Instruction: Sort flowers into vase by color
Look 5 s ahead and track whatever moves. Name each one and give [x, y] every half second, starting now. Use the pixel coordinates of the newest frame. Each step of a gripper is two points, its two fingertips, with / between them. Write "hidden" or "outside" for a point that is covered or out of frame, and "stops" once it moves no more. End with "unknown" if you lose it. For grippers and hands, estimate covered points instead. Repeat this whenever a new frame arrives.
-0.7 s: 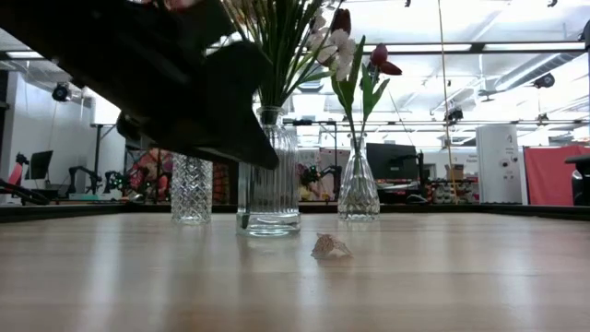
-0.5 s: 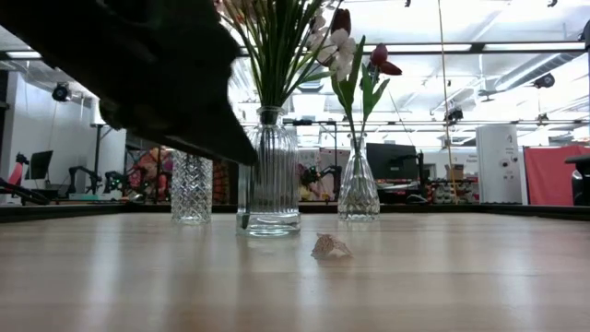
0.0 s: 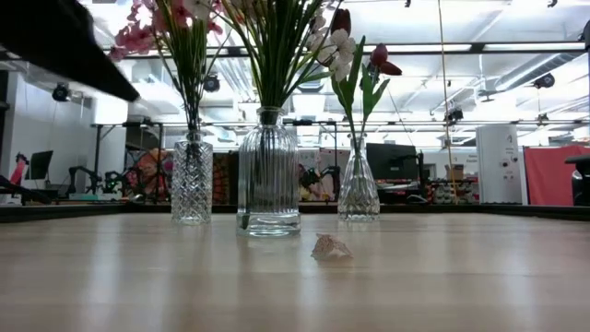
robot's left gripper: [144, 109]/[138, 108] outside [102, 29]/[101, 27] outside outside outside outside outside [49, 26]/[49, 26] [39, 36]/[39, 36] [48, 60]/[48, 60]
robot's right gripper: outside outside [408, 89]/[403, 100] [333, 55]/[332, 58] outside outside outside outside outside outside outside

